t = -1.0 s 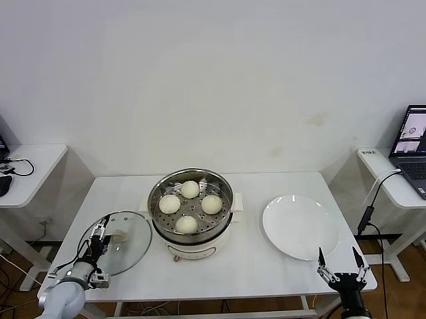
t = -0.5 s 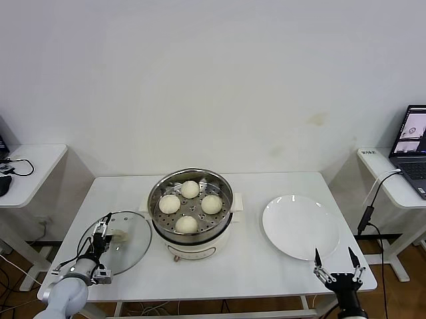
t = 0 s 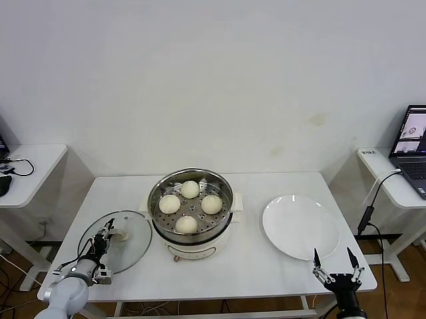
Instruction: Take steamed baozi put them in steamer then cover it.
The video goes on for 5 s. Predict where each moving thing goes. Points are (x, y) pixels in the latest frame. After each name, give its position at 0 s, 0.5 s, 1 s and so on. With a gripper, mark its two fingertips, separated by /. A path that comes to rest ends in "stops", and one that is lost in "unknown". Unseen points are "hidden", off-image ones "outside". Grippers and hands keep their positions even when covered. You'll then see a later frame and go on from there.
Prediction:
glass lid with white handle: (114, 242) (109, 240) (97, 235) (84, 227) (109, 213) (134, 199) (162, 198) (187, 199) (190, 200) stops
robot's left gripper: (112, 220)/(113, 228) (109, 224)/(110, 225) (99, 214)/(99, 216) (71, 203)/(72, 204) (85, 185)/(87, 187) (129, 175)/(130, 177) (166, 170)/(167, 171) (185, 174)/(186, 176) (189, 176)/(189, 178) (190, 177)/(190, 179) (189, 173)/(190, 183)
robot's right gripper: (348, 248)/(317, 248) (348, 248)/(317, 247) (341, 245)/(311, 245) (331, 240)/(302, 243) (324, 239)/(295, 243) (314, 238)/(285, 243) (308, 239)/(280, 245) (303, 241)/(276, 247) (303, 242)/(275, 248) stops

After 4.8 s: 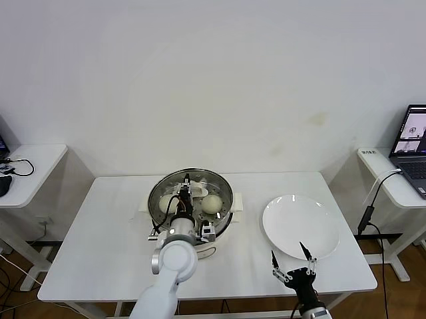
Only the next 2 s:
robot's left gripper: (189, 175)/(190, 181) (189, 173)/(192, 190) (164, 181)/(176, 201) (106, 210)/(138, 221) (93, 248)/(126, 249)
robot's right gripper: (301, 243)/(274, 250) (302, 244)/(275, 251) (302, 245)/(275, 252) (304, 251)/(278, 259) (308, 258)/(281, 266)

